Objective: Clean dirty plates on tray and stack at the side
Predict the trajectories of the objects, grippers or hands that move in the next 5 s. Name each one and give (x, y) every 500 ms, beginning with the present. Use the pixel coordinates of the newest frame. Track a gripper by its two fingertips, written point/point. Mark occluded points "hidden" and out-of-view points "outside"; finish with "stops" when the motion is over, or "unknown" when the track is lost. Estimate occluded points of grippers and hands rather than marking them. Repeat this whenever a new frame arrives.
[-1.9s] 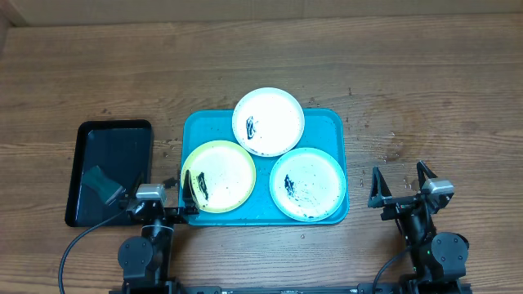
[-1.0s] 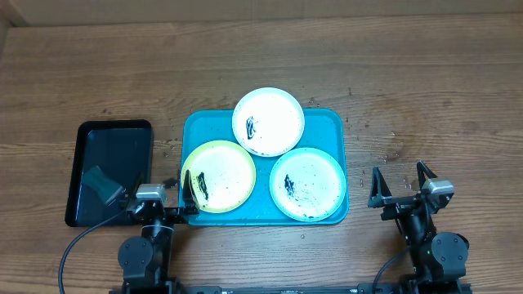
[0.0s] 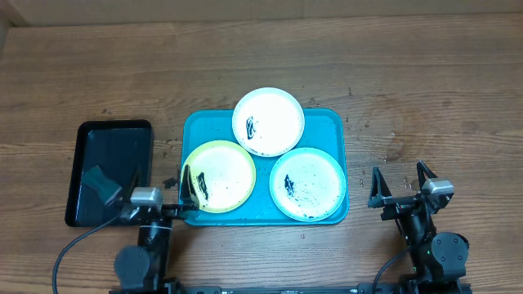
robot's left gripper: (140, 165)/(185, 166) (117, 155)/(172, 157) (122, 125)/(171, 125) (80, 181)/(114, 150) (88, 202)/(112, 168) (102, 207)/(124, 175) (110, 199)/(116, 191) (105, 201)/(116, 186) (98, 194)/(108, 181) (98, 199)/(112, 179) (83, 196)/(104, 167)

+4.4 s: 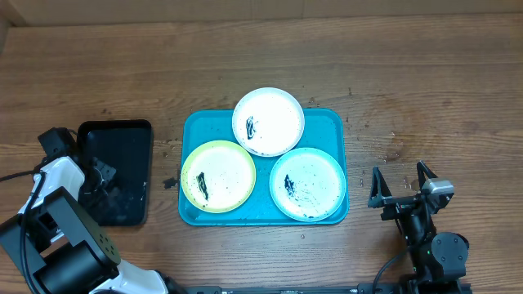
green sponge: hidden hidden hidden (111, 197) (117, 194) (120, 192) (116, 188) (114, 184) (114, 180) (114, 179) (110, 177)
robot's left gripper: (103, 191)/(106, 187) (83, 198)/(106, 167) (94, 183)/(94, 182) (103, 204)/(121, 178) (112, 199)/(124, 180) (106, 194)/(121, 171) (116, 186)/(116, 185) (102, 176)/(105, 171) (94, 192)/(117, 160) (97, 188)/(116, 161) (111, 183)/(113, 181)

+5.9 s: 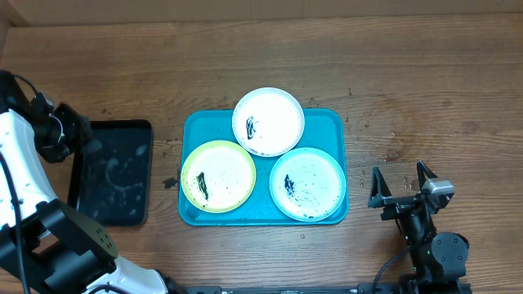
green sponge: (87, 141) (124, 153) (105, 140) (100, 134) (97, 128) (97, 136) (97, 137) (97, 138) (97, 148) (98, 138) (100, 136)
robot's left gripper: (89, 139)/(89, 138) (129, 154)/(129, 154) (112, 142)/(112, 142) (108, 127)/(108, 127) (105, 126)/(105, 125) (106, 134)/(105, 134) (105, 138)/(105, 137) (105, 138)/(105, 137) (105, 141)/(105, 140) (109, 138)/(109, 138) (120, 150)/(120, 149)

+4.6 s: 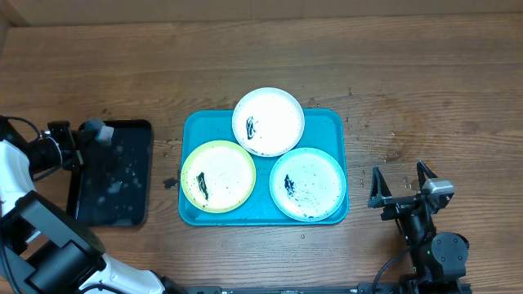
green sponge: (99, 132) (100, 136) (99, 144) (110, 163) (96, 159) (117, 152) (181, 148) (199, 161) (217, 174) (228, 182) (228, 182)
robot's left gripper: (106, 134)/(106, 133) (109, 140)/(109, 140) (130, 168)/(130, 167) (126, 169)/(126, 169) (99, 161)/(100, 161) (113, 169)/(113, 168) (187, 153)/(187, 153) (232, 173)/(233, 173) (212, 185)/(245, 178) (182, 134)/(222, 121) (115, 127)/(152, 96)
robot's right gripper: (376, 168)/(418, 163) (376, 168)/(418, 163) (376, 168)/(418, 163) (376, 168)/(418, 163) (376, 168)/(418, 163) (376, 168)/(418, 163) (376, 168)/(418, 163) (376, 168)/(418, 163) (376, 168)/(418, 163) (376, 168)/(418, 163) (389, 166)/(436, 152)

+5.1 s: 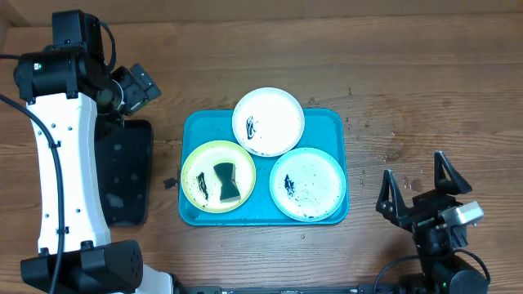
robot's left gripper: (114, 124)/(151, 94) (114, 122)/(151, 91) (115, 126)/(152, 95) (115, 128)/(152, 98) (115, 129)/(152, 98) (117, 133)/(155, 104) (147, 146)/(183, 124) (202, 167)/(226, 157) (215, 175)/(231, 168) (218, 180)/(232, 174) (225, 184)/(229, 183)
robot's right gripper: (389, 168)/(436, 152) (360, 124)/(400, 111) (286, 128)/(303, 127) (264, 144)/(273, 142) (249, 166)/(259, 165) (250, 172)/(258, 170) (255, 170)/(255, 169) stops

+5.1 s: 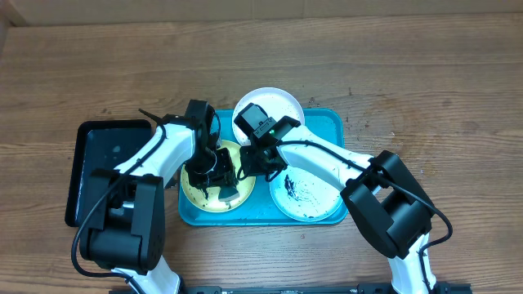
green sponge: (226, 183) (211, 181) (192, 170) (221, 168) (199, 175) (170, 167) (126, 154) (106, 149) stops
yellow plate: (218, 176) (217, 176) (217, 176) (217, 176) (217, 177) (219, 168) (222, 144) (215, 128) (211, 125) (203, 137) (270, 110)
robot's left gripper: (225, 183)/(226, 183) (203, 181)/(204, 181) (187, 169)/(187, 169) (223, 165)/(223, 165) (195, 182)/(195, 182) (184, 148)/(184, 148) (122, 135)/(122, 135) (99, 143)/(99, 143) stops
robot's right gripper: (254, 169)/(254, 169) (253, 170)/(253, 170) (254, 170)/(254, 170) (254, 170)/(254, 170) (253, 171)/(253, 171) (253, 170)/(253, 170) (253, 128)/(253, 128) (241, 105)/(242, 105) (224, 107)/(224, 107) (219, 126)/(219, 126) (309, 90)/(309, 90)

